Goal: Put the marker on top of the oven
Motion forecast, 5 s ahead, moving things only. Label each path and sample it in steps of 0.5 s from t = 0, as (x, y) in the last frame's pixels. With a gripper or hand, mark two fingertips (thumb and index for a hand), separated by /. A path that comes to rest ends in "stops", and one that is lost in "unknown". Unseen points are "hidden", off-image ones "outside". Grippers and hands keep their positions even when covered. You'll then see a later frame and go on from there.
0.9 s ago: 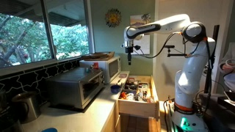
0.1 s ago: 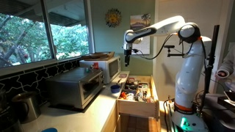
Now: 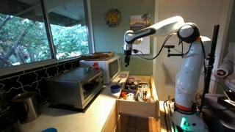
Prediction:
human hand: (220, 71)/(217, 73) (214, 64)/(211, 66) (203, 69)/(200, 71) (207, 66)/(204, 68) (208, 65)/(205, 67) (212, 65)/(209, 68) (217, 67)/(214, 69) (215, 69)/(213, 72) (216, 68)/(214, 71) (222, 64)/(219, 66) (227, 50)/(224, 53)
gripper: (128, 65)/(127, 67) (129, 66)/(127, 67) (129, 69)/(125, 70) (129, 70)/(124, 70) (127, 74)/(121, 73) (128, 76)/(122, 75) (126, 78)/(120, 77) (123, 79)/(118, 78) (122, 81)/(118, 80) (122, 80)/(121, 80) (124, 79)/(122, 79)

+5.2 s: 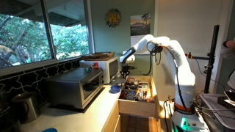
dark marker: (124, 78) (125, 72) (120, 69) (108, 67) (98, 60) (94, 62) (88, 66) (83, 69) (81, 71) (79, 73) (78, 75)
human hand: (228, 42)/(225, 45) outside (232, 58)/(230, 61) (230, 51)/(227, 54) (224, 67)/(221, 70) (232, 77)/(230, 79) (229, 71)/(227, 74) (227, 67)/(224, 70) stops
gripper: (126, 78)/(124, 78) (127, 72)/(125, 72) (122, 69)/(121, 69) (108, 68)/(107, 68) (98, 61)/(97, 61) (94, 62)/(93, 63) (84, 70)/(83, 71) (83, 70)/(81, 71) (80, 74)/(78, 75) (80, 73)/(78, 74) (78, 75)/(76, 76)

